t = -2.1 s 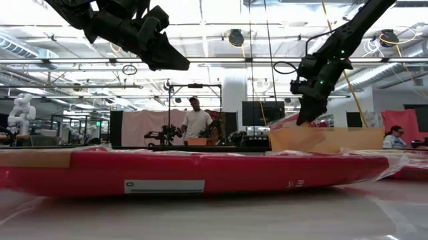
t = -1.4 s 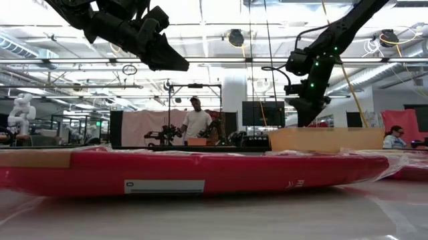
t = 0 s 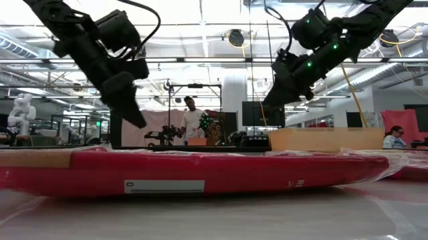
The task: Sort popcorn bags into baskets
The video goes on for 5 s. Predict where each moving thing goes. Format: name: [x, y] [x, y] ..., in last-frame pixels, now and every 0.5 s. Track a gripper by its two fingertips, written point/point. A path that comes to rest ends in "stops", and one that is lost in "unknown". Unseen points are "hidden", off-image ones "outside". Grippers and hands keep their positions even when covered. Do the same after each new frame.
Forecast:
red popcorn bag: hidden hidden hidden hidden hidden [149, 106] [154, 75] [152, 89] [162, 97] [171, 105] [179, 113]
robot's left gripper: [142, 128]/[144, 127] [131, 133]/[131, 139] [131, 140]/[130, 144] [137, 155]/[137, 163] [149, 149]/[149, 149] [173, 67]/[173, 67] [171, 42]/[171, 42] [173, 54]/[173, 54] [174, 50]/[174, 50] [174, 61]/[175, 57] [181, 93]/[184, 90]
robot's right gripper: [265, 104]/[270, 106] [248, 87]/[252, 88] [235, 86]/[239, 87] [234, 87]/[238, 87] [226, 63]/[230, 68] [217, 77]/[222, 83] [192, 74]/[200, 80] [182, 48]/[187, 51] [181, 62]/[182, 62] [192, 82]/[192, 82] [196, 87]/[196, 87]

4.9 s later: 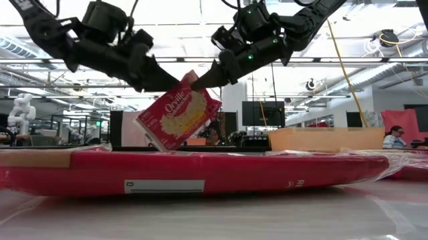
red popcorn bag: [179, 112] [181, 109] [182, 85] [193, 58] [204, 56] [254, 63] [299, 92] [325, 111] hidden hidden hidden
robot's left gripper: [179, 90]/[181, 85] [181, 98]/[181, 98] [180, 69]/[180, 68] [188, 41]/[188, 41] [190, 45]/[190, 42] [191, 69]/[191, 61] [191, 69]/[191, 62] [191, 70]/[191, 63] [191, 73]/[191, 66] stops
robot's right gripper: [195, 86]/[195, 86] [201, 90]/[201, 90] [217, 80]/[221, 82] [208, 49]/[210, 56] [213, 51]/[213, 51] [263, 55]/[263, 56] [303, 82]/[303, 83] [329, 104]/[329, 104] [332, 106]/[333, 106] [334, 113]/[336, 114] [317, 117]/[322, 117]

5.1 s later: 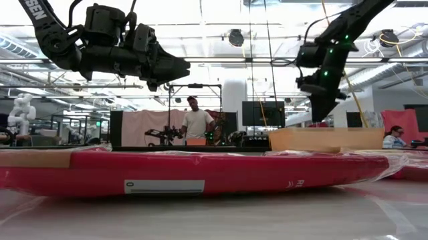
robot's left gripper: [191, 73]/[191, 67] [191, 74]/[191, 67] [190, 74]/[191, 68] [190, 74]/[191, 68] [191, 74]/[191, 68] [191, 74]/[191, 68] [191, 74]/[191, 68] [191, 74]/[191, 68] [188, 89]/[188, 83] [169, 108]/[161, 103] [133, 139]/[122, 140]
robot's right gripper: [316, 122]/[320, 122] [334, 139]/[335, 138] [323, 140]/[324, 139] [328, 139]/[329, 139] [337, 141]/[338, 141] [322, 141]/[322, 141] [330, 146]/[330, 146] [340, 142]/[340, 142] [290, 113]/[290, 113] [254, 92]/[254, 92] [243, 91]/[243, 91]

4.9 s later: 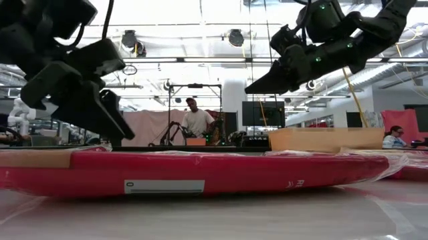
red popcorn bag: [191, 159] [192, 158] [203, 149] [209, 130] [198, 118] [194, 116] [192, 114] [205, 112] [222, 109] [227, 112] [227, 115]
robot's left gripper: [134, 137]/[122, 138] [141, 163]/[133, 168] [159, 153]/[159, 153] [179, 90]/[179, 90] [183, 78]/[183, 78] [184, 77]/[184, 77] [185, 70]/[186, 67] [183, 56]/[187, 46] [204, 45]/[211, 31] [229, 72]/[237, 68] [221, 88]/[222, 88]
robot's right gripper: [246, 91]/[246, 91] [238, 80]/[238, 80] [244, 81]/[244, 81] [255, 80]/[255, 81] [233, 96]/[241, 95] [193, 109]/[205, 106] [198, 118]/[199, 118] [213, 115]/[213, 115] [237, 108]/[237, 108] [244, 114]/[244, 114] [240, 112]/[240, 112]

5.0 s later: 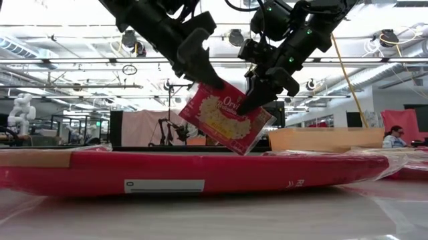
red popcorn bag: [227, 115] [208, 76] [189, 38] [189, 24] [202, 27] [215, 29] [265, 59] [294, 96] [299, 117] [298, 126] [295, 133]
robot's left gripper: [221, 88]/[222, 88] [177, 82]/[178, 82] [161, 27]/[161, 26] [167, 7]/[167, 6] [170, 5]/[170, 3] [178, 44]/[179, 31] [178, 60]/[181, 47] stops
robot's right gripper: [240, 112]/[240, 112] [242, 98]/[243, 97] [220, 51]/[224, 56] [195, 27]/[199, 38] [198, 20]/[198, 23] [224, 43]/[224, 43] [278, 70]/[278, 70] [303, 101]/[303, 101] [310, 119]/[310, 119] [310, 127]/[310, 128] [305, 127]/[308, 127]

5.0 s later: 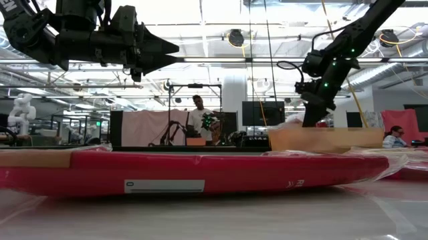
robot's left gripper: [178, 59]/[180, 50] [178, 61]/[180, 52] [178, 65]/[180, 55] [172, 81]/[176, 73] [140, 118]/[144, 117] [96, 138]/[91, 132] [95, 138]/[83, 135] [75, 164]/[63, 163] [74, 133]/[74, 132] [47, 142]/[27, 138] [21, 160]/[11, 158]
robot's right gripper: [305, 127]/[308, 127] [293, 127]/[296, 127] [294, 138]/[295, 138] [291, 132]/[292, 133] [260, 89]/[260, 90] [253, 88]/[252, 89] [247, 99]/[246, 100] stops

